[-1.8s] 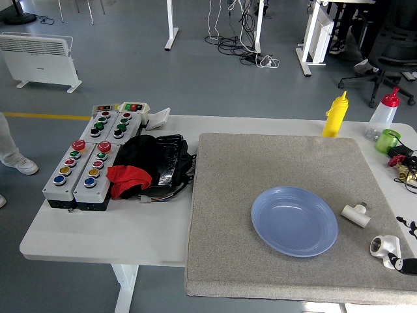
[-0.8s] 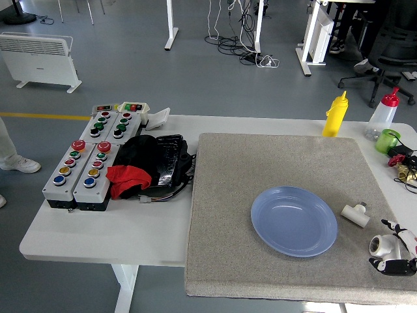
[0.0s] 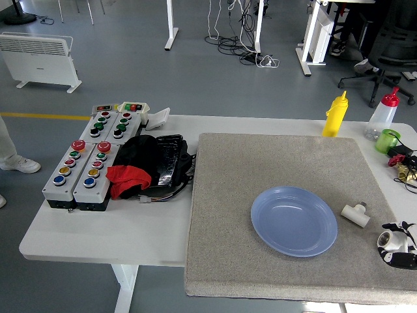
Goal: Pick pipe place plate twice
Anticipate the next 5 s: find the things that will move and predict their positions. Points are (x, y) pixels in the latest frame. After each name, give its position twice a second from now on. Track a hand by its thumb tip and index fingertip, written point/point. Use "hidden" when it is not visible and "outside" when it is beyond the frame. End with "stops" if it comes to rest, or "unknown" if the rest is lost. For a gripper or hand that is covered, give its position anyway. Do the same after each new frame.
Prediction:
large white pipe tee with threaded socket: (394, 243) (392, 226) (327, 211) (310, 219) (315, 213) (317, 220) stops
small white pipe tee with metal stub: (356, 215) (356, 215) hidden (356, 215) (356, 215) hidden (356, 215) (357, 213) (359, 212) (359, 209) (340, 187)
white and black robot hand: (379, 248)/(383, 226) (377, 231)/(381, 210) (314, 218)/(315, 194) (298, 228)/(295, 202) (304, 220)/(304, 179) (312, 214)/(313, 173) (350, 211)/(350, 173) (354, 218)/(352, 183) (358, 223)/(352, 196) (358, 219)/(350, 197) (339, 198)/(330, 174)

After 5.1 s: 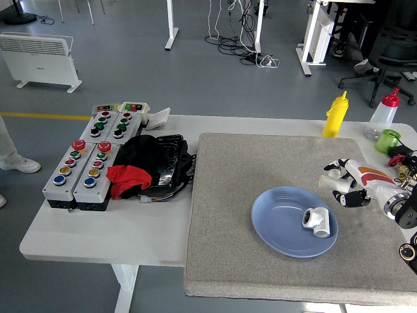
small white pipe tee with metal stub: (335, 181) (289, 207) (283, 224) stops
white and black robot hand: (334, 192)/(325, 168) (293, 218)/(276, 196) (290, 231)/(271, 192) (300, 185)/(302, 138) outside outside outside outside outside outside outside

